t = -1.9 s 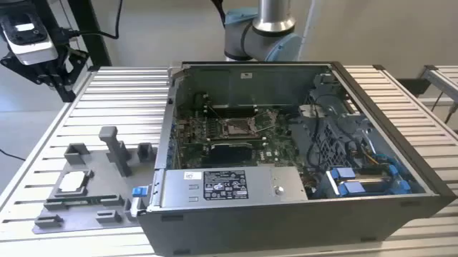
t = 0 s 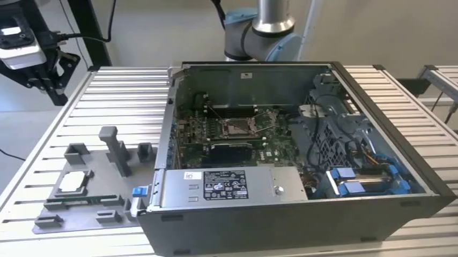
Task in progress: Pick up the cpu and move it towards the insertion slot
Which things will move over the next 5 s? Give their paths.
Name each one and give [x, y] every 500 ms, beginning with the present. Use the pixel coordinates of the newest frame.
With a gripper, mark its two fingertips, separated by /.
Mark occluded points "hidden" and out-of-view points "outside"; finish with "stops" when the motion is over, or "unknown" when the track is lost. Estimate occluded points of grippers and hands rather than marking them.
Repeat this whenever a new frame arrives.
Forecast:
gripper: [61, 99]/[61, 99] [56, 103]/[56, 103] [51, 105]/[51, 105] [50, 105]/[50, 105] [50, 105]/[50, 105] [50, 105]/[50, 105] [50, 105]/[50, 105] [51, 107]/[51, 107] [49, 111]/[49, 111] [48, 115]/[48, 115] [49, 119]/[49, 119]

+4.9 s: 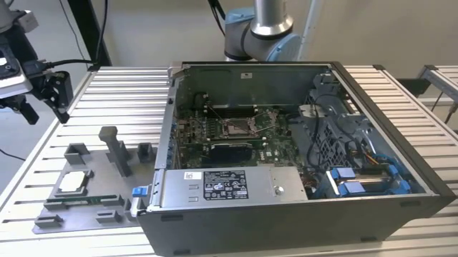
gripper: [49, 118]/[49, 118] [71, 118]/[20, 118] [72, 122]/[21, 122] [72, 128]/[22, 129] [72, 135]/[22, 135] [73, 139]/[24, 140] [74, 144]/[25, 144] [76, 147]/[27, 148] [77, 150]/[30, 151] [79, 153]/[32, 154] [81, 155]/[34, 157]

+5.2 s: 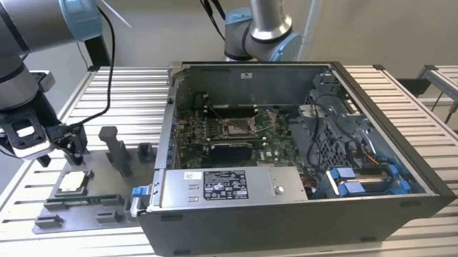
gripper: [81, 156]/[35, 158] [82, 159]/[36, 161] [83, 163]/[38, 165] [84, 167]/[39, 170] [86, 169]/[40, 173] [87, 171]/[42, 175] stops

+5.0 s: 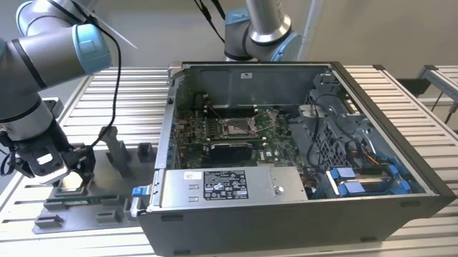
silver square CPU: [72, 181] [72, 181] [72, 181] [72, 181] [68, 176] [64, 172] [60, 166] [54, 159] [48, 152] [43, 145] [36, 138]
gripper: [88, 174]/[44, 178] [88, 174]/[44, 178] [69, 179]/[69, 179] [69, 179]/[69, 179] [67, 176]/[67, 176] [63, 170]/[63, 170] [59, 164]/[59, 164] [54, 157]/[54, 157] [49, 150]/[49, 150] [44, 143]/[44, 143] [38, 134]/[38, 134]

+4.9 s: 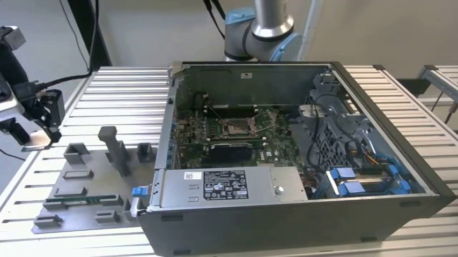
silver square CPU: [38, 140] [30, 130] [23, 121] [15, 111] [12, 107] [12, 107] [15, 107] [22, 107] [24, 107] [29, 107] [34, 107]
gripper: [39, 136]/[39, 136] [33, 127]/[33, 127] [27, 118]/[27, 118] [19, 108]/[19, 108] [18, 106]/[18, 106] [18, 106]/[18, 106] [22, 106]/[22, 106] [29, 106]/[29, 106] [31, 106]/[31, 106] [35, 106]/[35, 106] [41, 107]/[41, 107]

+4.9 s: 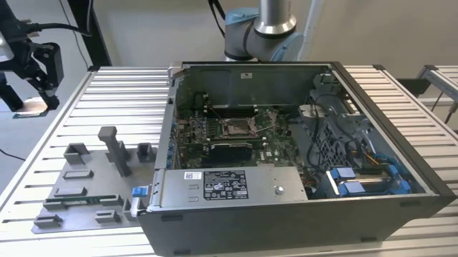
silver square CPU: [32, 107] [39, 107] [45, 107] [51, 106] [57, 106] [63, 106] [70, 106] [76, 106] [83, 106] [89, 105] [95, 105]
gripper: [40, 106]/[40, 106] [47, 107]/[47, 107] [54, 107]/[54, 107] [59, 107]/[59, 107] [65, 107]/[65, 107] [71, 107]/[71, 107] [76, 107]/[76, 107] [83, 107]/[83, 107] [90, 107]/[90, 107] [95, 107]/[95, 107] [101, 107]/[101, 107]

